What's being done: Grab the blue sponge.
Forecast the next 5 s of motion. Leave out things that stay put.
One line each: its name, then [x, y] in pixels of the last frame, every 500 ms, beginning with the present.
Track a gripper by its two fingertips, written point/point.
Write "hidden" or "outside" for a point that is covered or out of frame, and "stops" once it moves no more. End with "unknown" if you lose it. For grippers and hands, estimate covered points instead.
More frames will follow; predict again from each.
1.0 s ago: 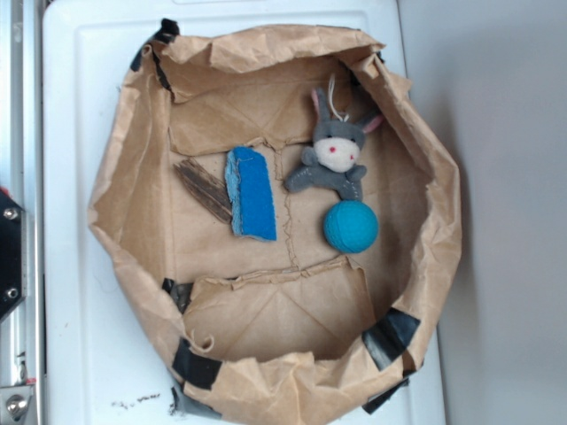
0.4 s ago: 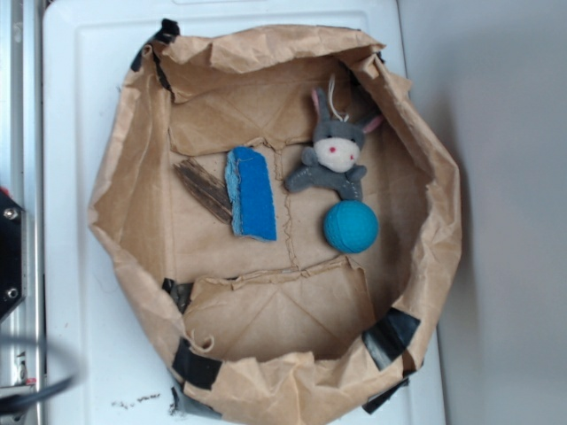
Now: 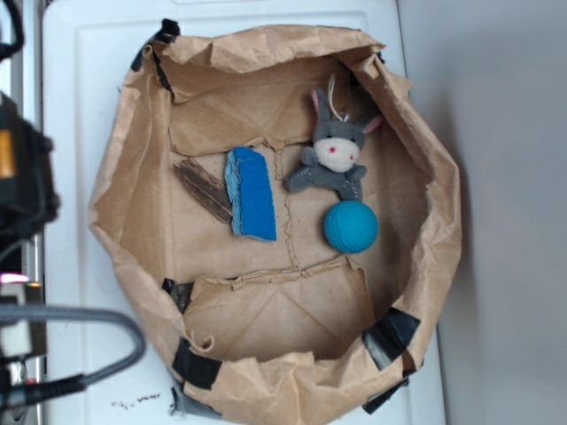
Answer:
blue sponge: [252, 194] [252, 194] [252, 194] [252, 194] [252, 194] [252, 194] [252, 194] [248, 196] [230, 209] hidden hidden
teal ball: [351, 227] [351, 227] [351, 227] [351, 227] [351, 227] [351, 227] [346, 227] [338, 227] [330, 228] [341, 228] [353, 228]
black robot gripper: outside outside outside [303, 215]/[276, 128] [302, 219]/[276, 134] [300, 225]/[276, 140] [299, 229]/[279, 148] [293, 234]/[278, 157] [272, 241]/[259, 168] [266, 244]/[253, 178] [260, 248]/[248, 188]

